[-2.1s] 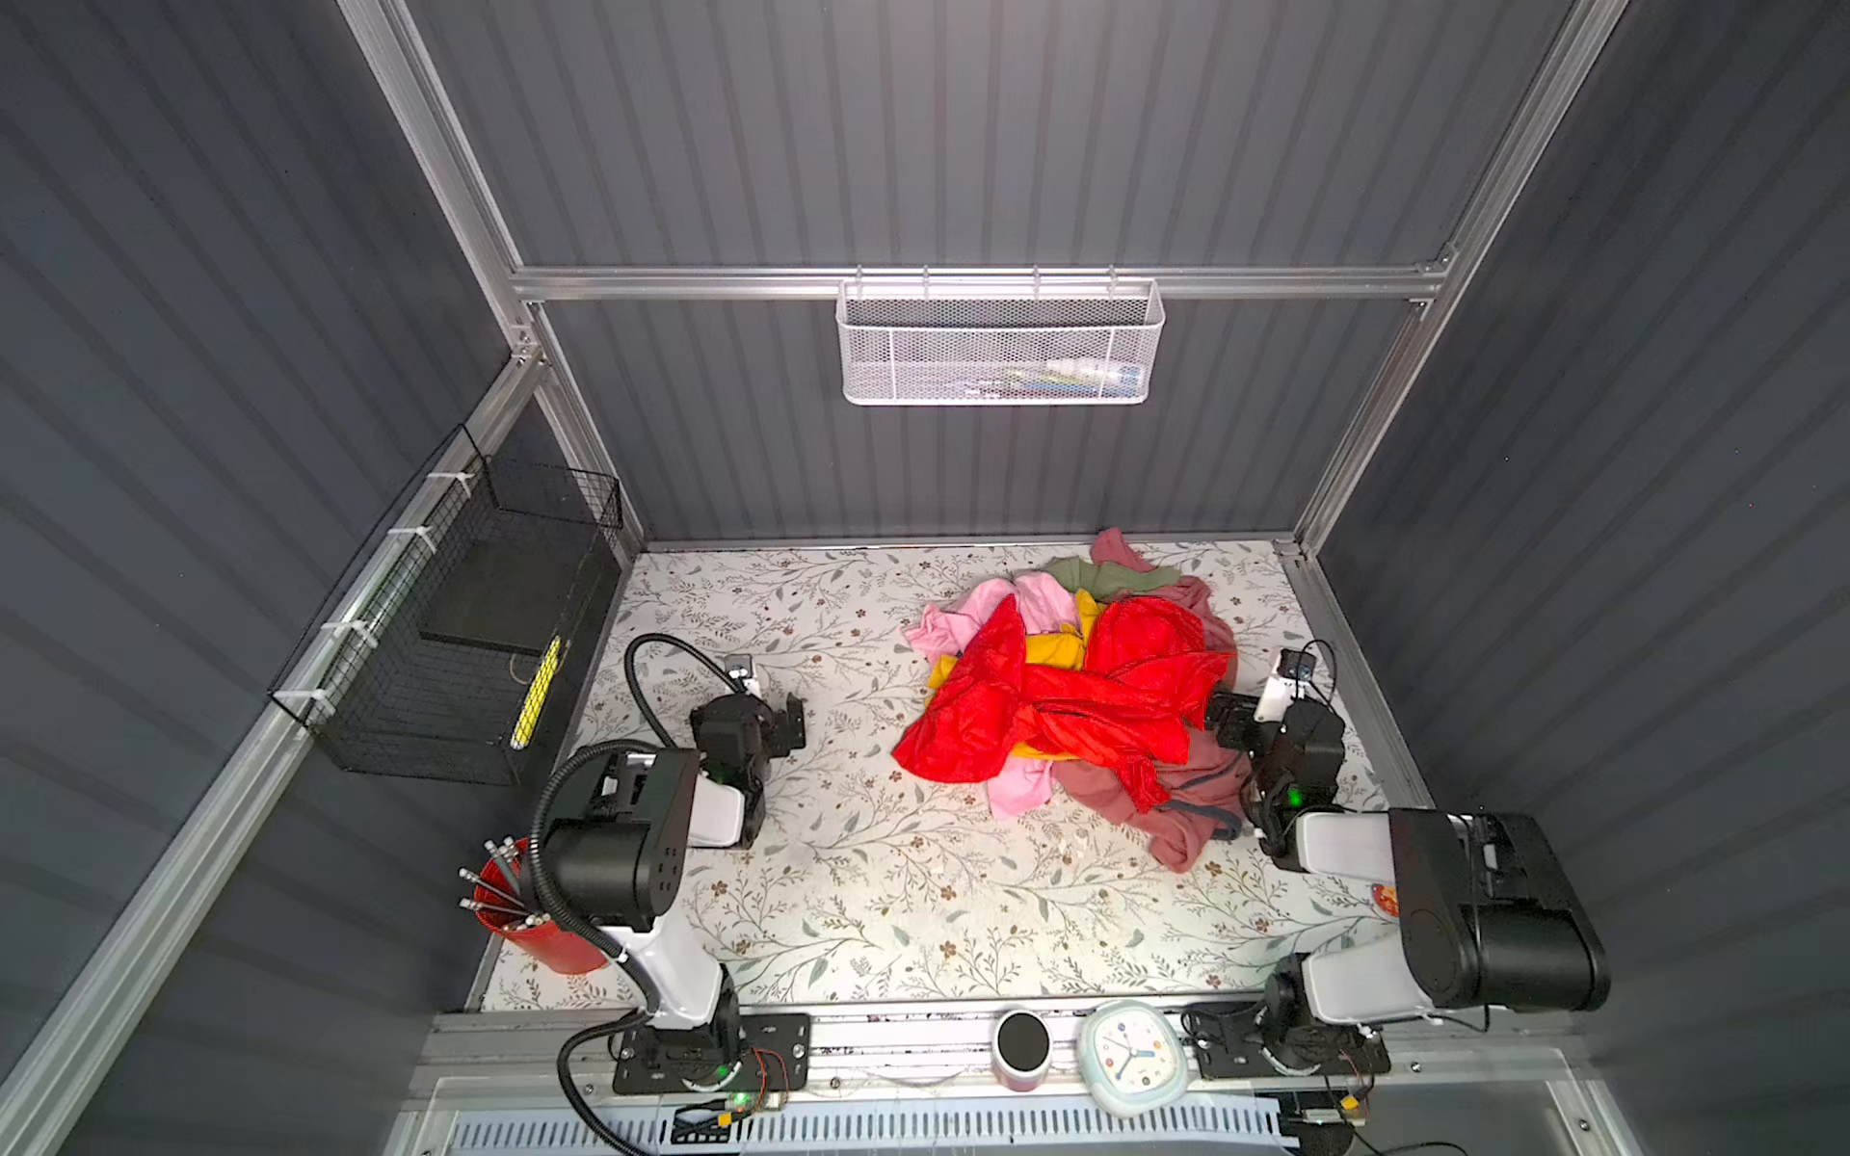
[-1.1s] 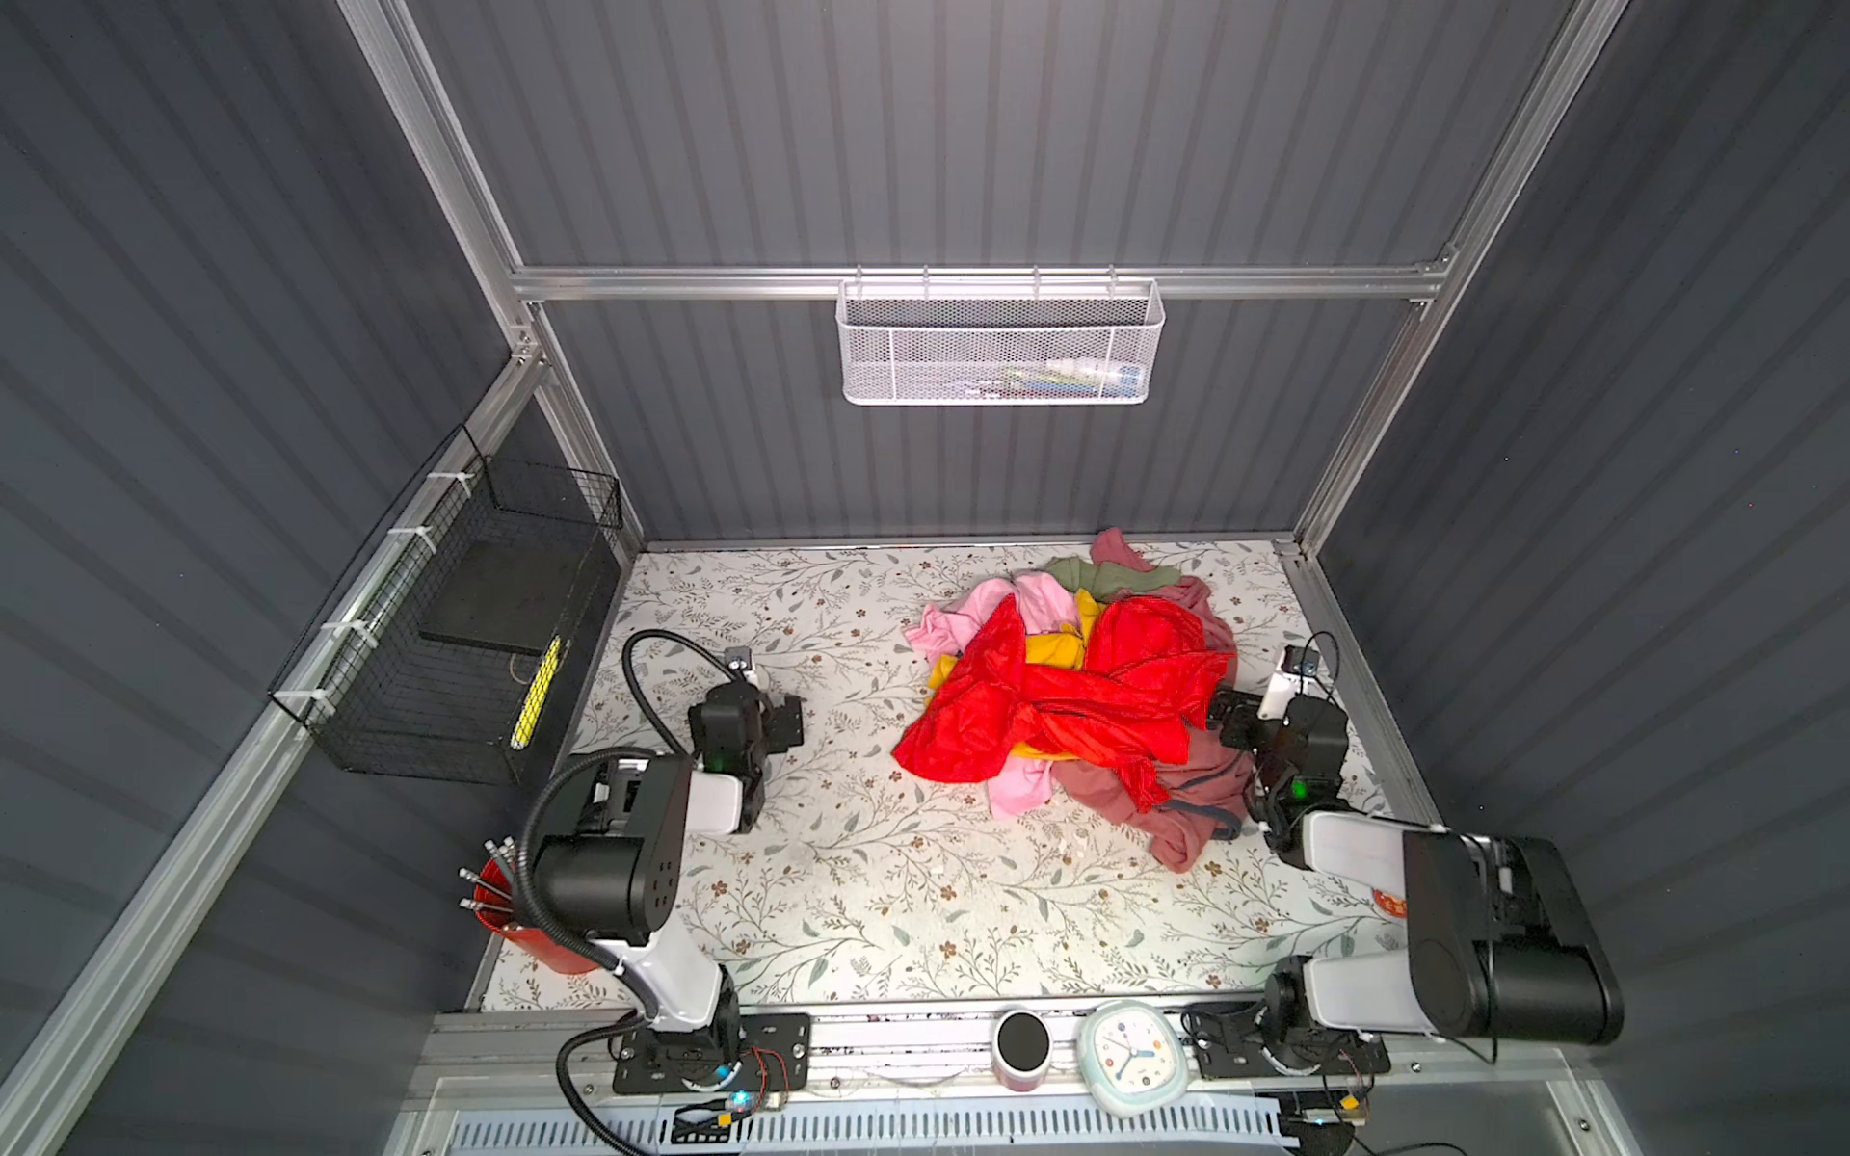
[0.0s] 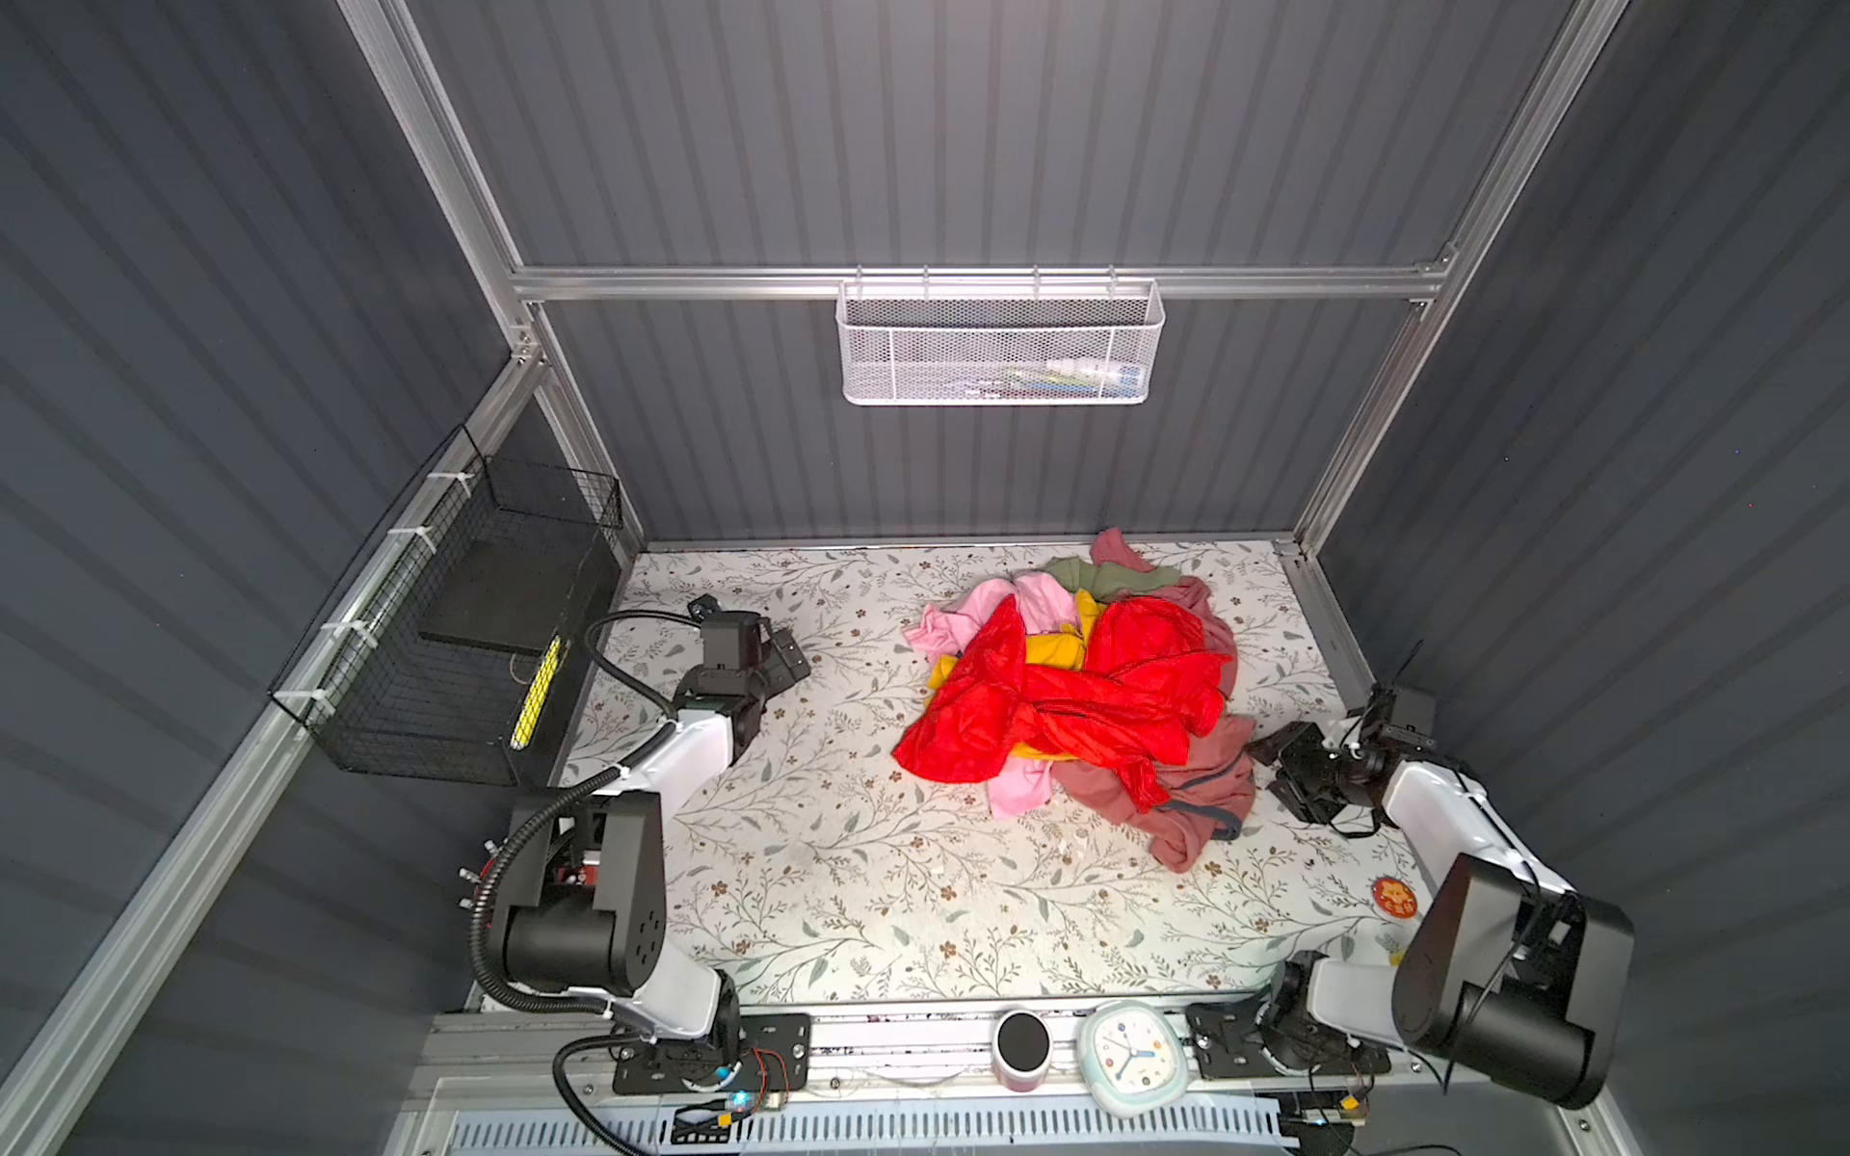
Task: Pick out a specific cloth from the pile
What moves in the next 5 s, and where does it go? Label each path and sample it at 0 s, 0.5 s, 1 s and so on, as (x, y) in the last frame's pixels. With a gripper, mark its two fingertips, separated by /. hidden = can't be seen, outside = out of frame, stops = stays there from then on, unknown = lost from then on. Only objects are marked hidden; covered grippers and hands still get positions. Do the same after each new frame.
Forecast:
dusty red shirt with grey trim: (1171, 792) (1172, 791) (1176, 785) (1194, 755) (1226, 684) (1197, 591) (1128, 561) (1087, 647) (1094, 652) stops
left gripper: (766, 633)/(804, 656) (795, 637)/(824, 670) (812, 639)/(837, 677) (842, 638)/(858, 681) (876, 637)/(884, 680) (907, 641)/(911, 684) (937, 638)/(940, 681) (971, 647)/(974, 691) (1019, 631)/(1020, 676) (1096, 604)/(1085, 653) (1171, 647)/(1147, 696)
right gripper: (1246, 746)/(1278, 792) (1238, 752)/(1258, 782) (1232, 733)/(1241, 747) (1223, 666)/(1231, 678) (1221, 577)/(1227, 588) (1213, 441)/(1219, 452) (1141, 404)/(1147, 418) (1078, 604)/(1084, 616) (1059, 587)/(1077, 608) (1157, 586)/(1163, 618) (1219, 614)/(1234, 654)

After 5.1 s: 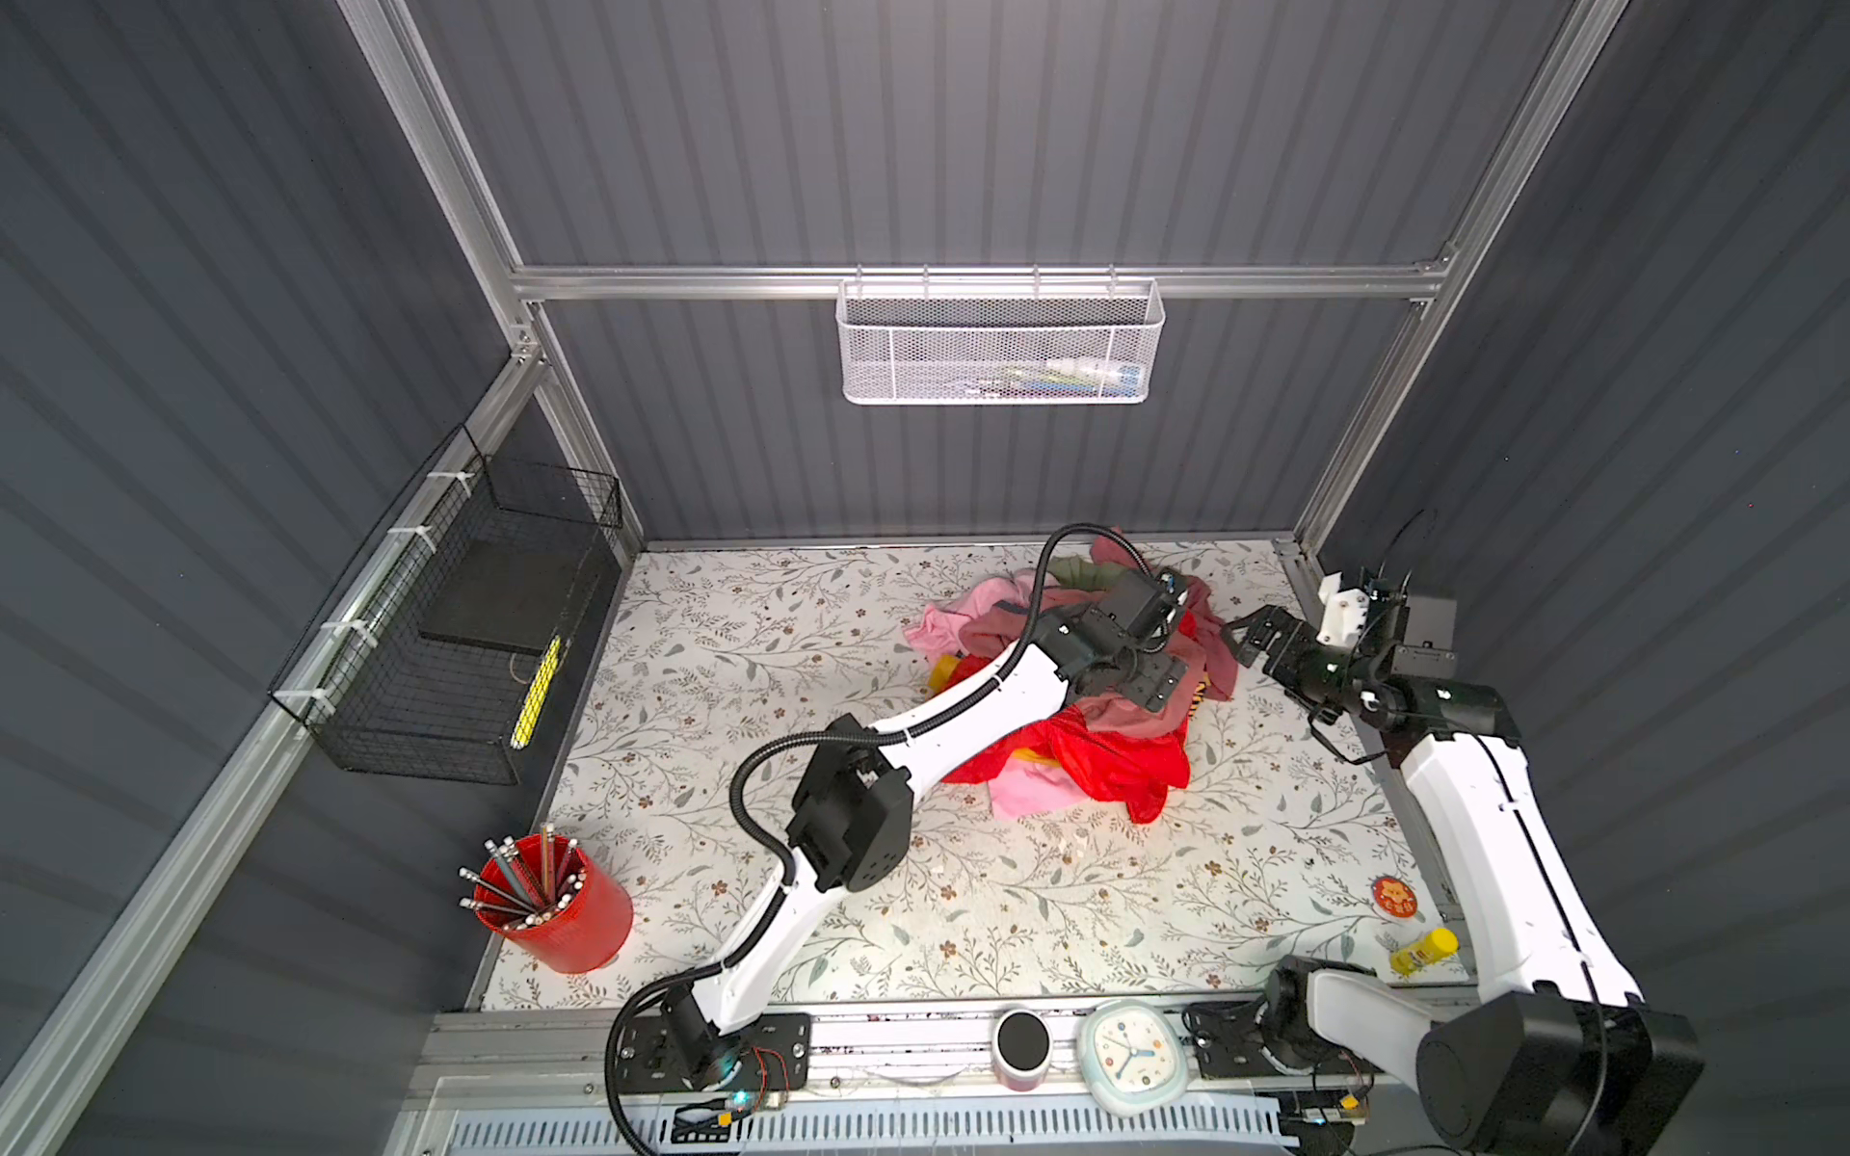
dusty red shirt with grey trim: (1107, 656) (1106, 656) (1100, 655) (1094, 653) (1059, 638) (1017, 620) (906, 607) (795, 627) (771, 652) (785, 671) (779, 676)
left gripper: (1185, 659)/(1159, 708) (1181, 692)/(1151, 731) (1162, 696)/(1137, 730) (1143, 701)/(1124, 729) (1071, 617)/(1063, 640) (985, 511)/(989, 530) (871, 462)/(878, 480) (791, 494)/(797, 511) (781, 553)/(788, 568) (786, 606)/(795, 619) (770, 616)/(779, 634)
right gripper: (1229, 621)/(1246, 662) (1225, 631)/(1242, 669) (1221, 639)/(1239, 673) (1218, 646)/(1235, 678) (1214, 637)/(1232, 672) (1210, 624)/(1230, 663) (1181, 617)/(1202, 658) (1145, 617)/(1170, 655) (1129, 619)/(1153, 657) (1117, 625)/(1140, 663) (1110, 631)/(1130, 668)

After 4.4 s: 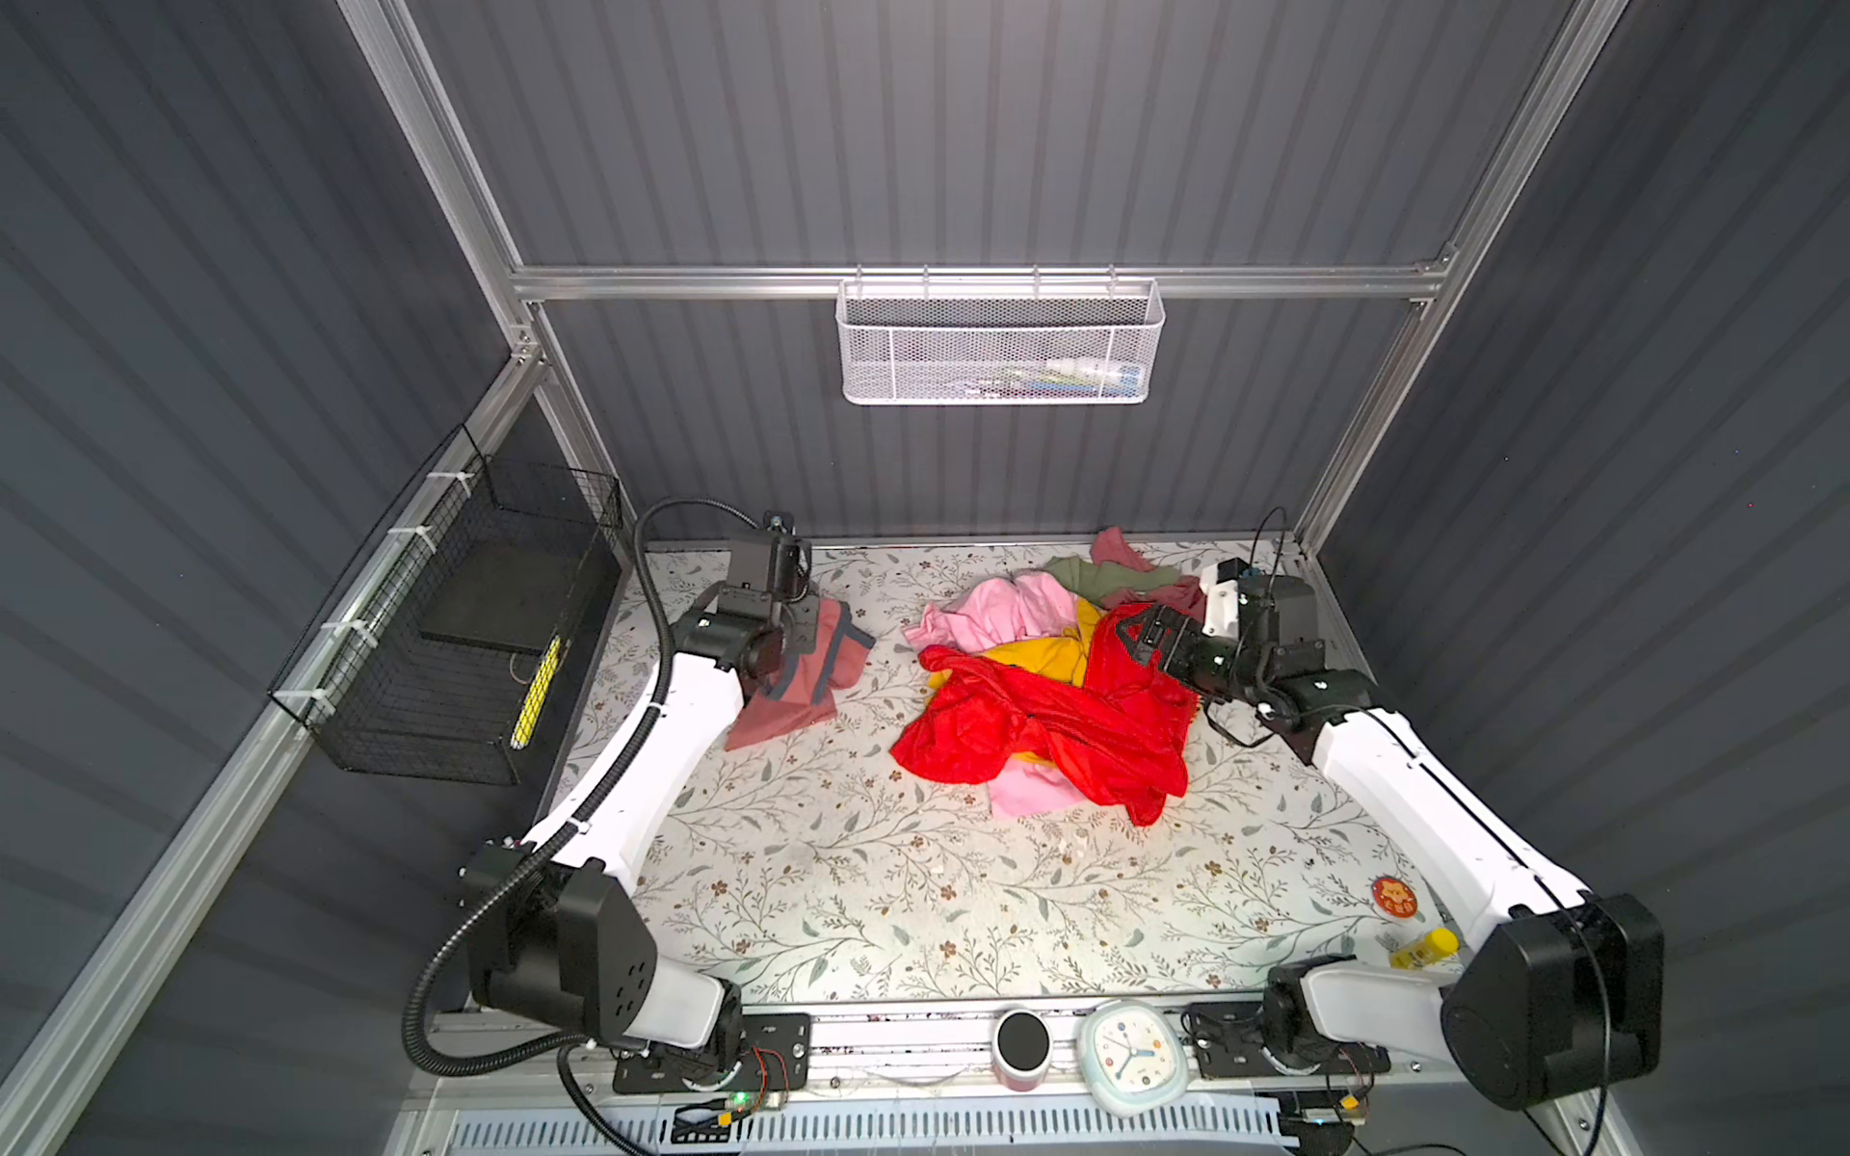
dusty red shirt with grey trim: (786, 670) (780, 675) (774, 680) (772, 682) (770, 680) (769, 678) (770, 675) (779, 616) (771, 552) (758, 580) (772, 625)
left gripper: (789, 604)/(798, 616) (773, 614)/(782, 631) (758, 623)/(766, 647) (776, 627)/(781, 668) (844, 655)/(837, 698) (850, 678)/(834, 711) (826, 671)/(814, 691) (803, 610)/(798, 629) (785, 560)/(784, 582) (785, 600)/(779, 623) (802, 649)/(791, 677)
right gripper: (1119, 624)/(1142, 662) (1111, 630)/(1132, 667) (1104, 636)/(1123, 671) (1093, 634)/(1111, 667) (1081, 632)/(1101, 666) (1083, 635)/(1103, 669) (1084, 636)/(1104, 670) (1084, 634)/(1104, 669) (1084, 633)/(1104, 668) (1090, 634)/(1103, 672) (1102, 637)/(1104, 680)

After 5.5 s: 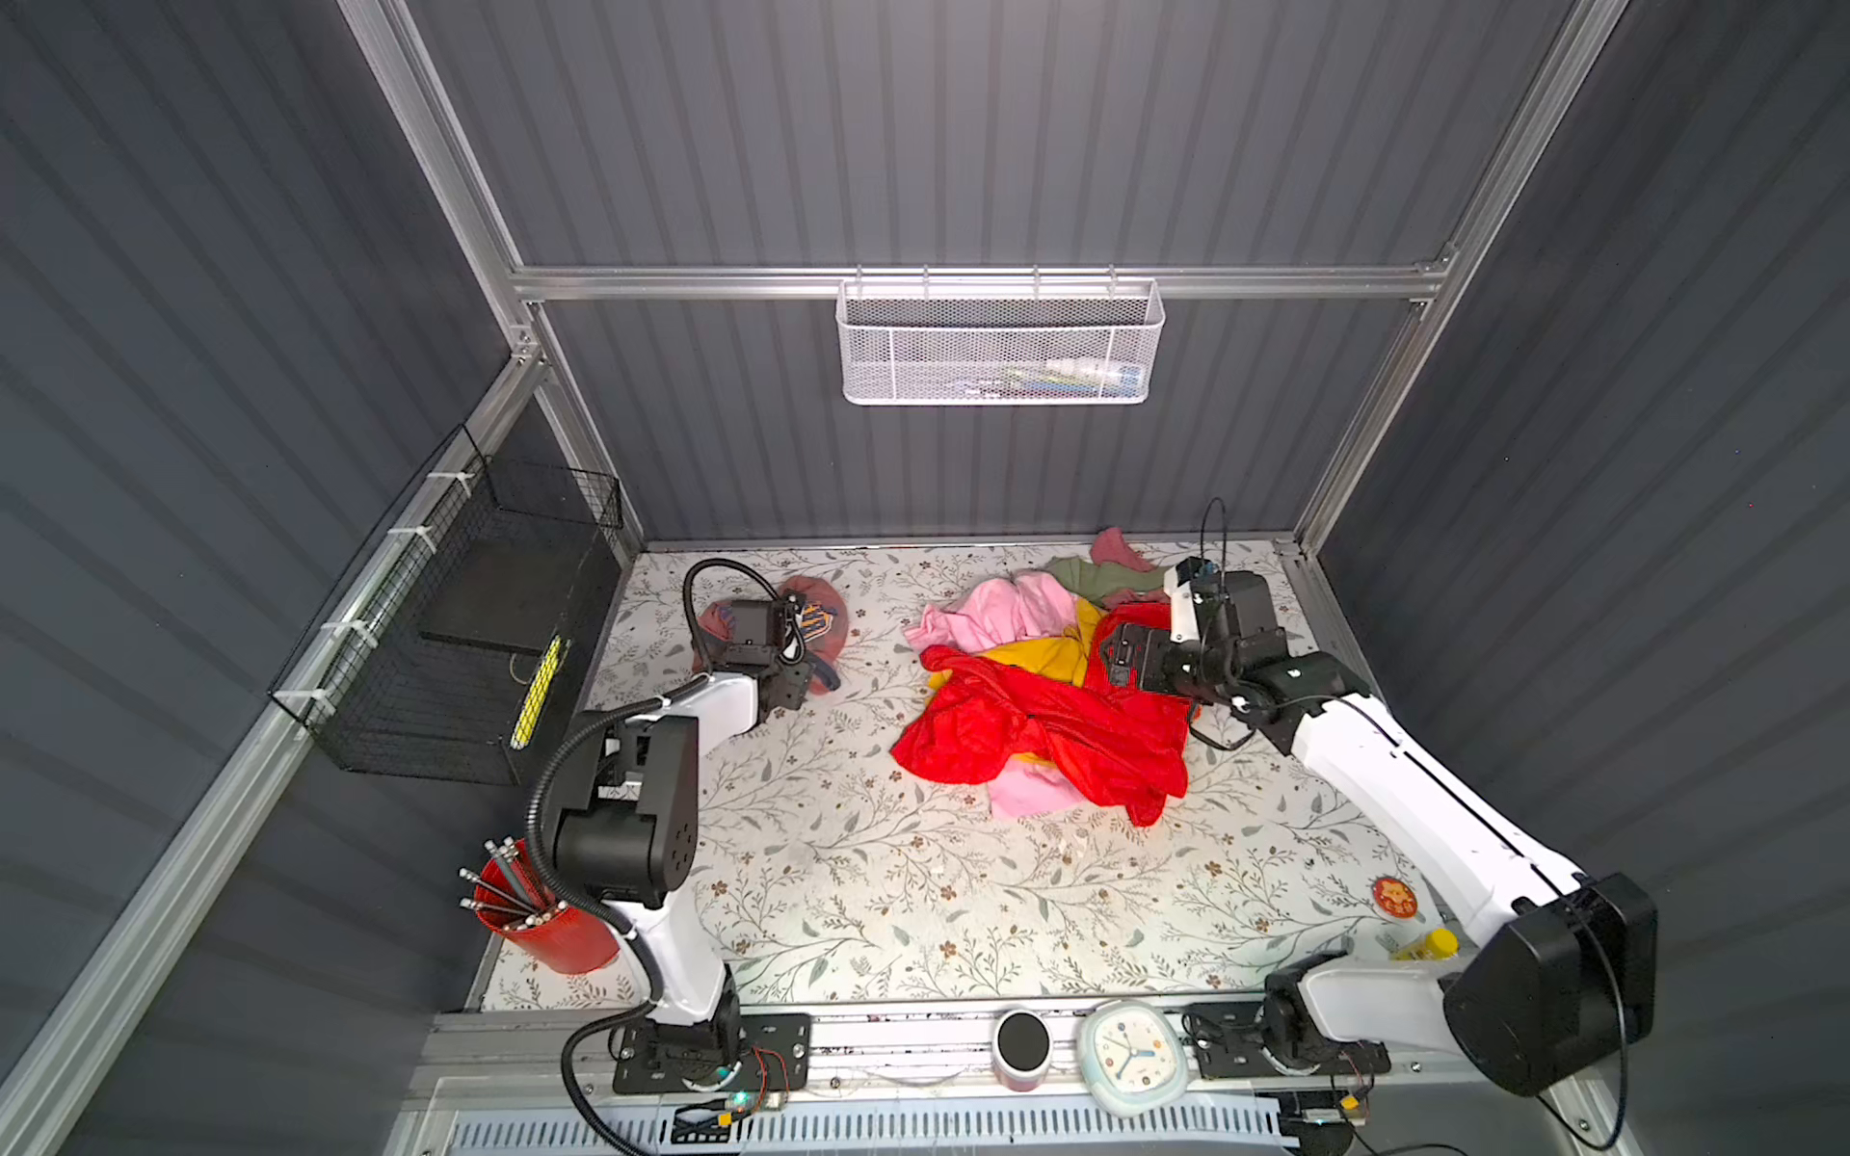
left gripper: (806, 668)/(795, 702) (800, 634)/(790, 672) (810, 622)/(802, 660) (830, 629)/(825, 670) (825, 629)/(823, 670) (771, 656)/(804, 684) (688, 703)/(783, 699) (655, 723)/(768, 704) (676, 723)/(785, 708) (688, 716)/(794, 704) (694, 711)/(798, 699)
right gripper: (1110, 639)/(1110, 682) (1116, 631)/(1119, 678) (1124, 631)/(1126, 677) (1140, 637)/(1140, 683) (1166, 660)/(1165, 706) (1207, 697)/(1216, 740) (1203, 703)/(1249, 728) (1200, 705)/(1279, 708) (1202, 698)/(1293, 700) stops

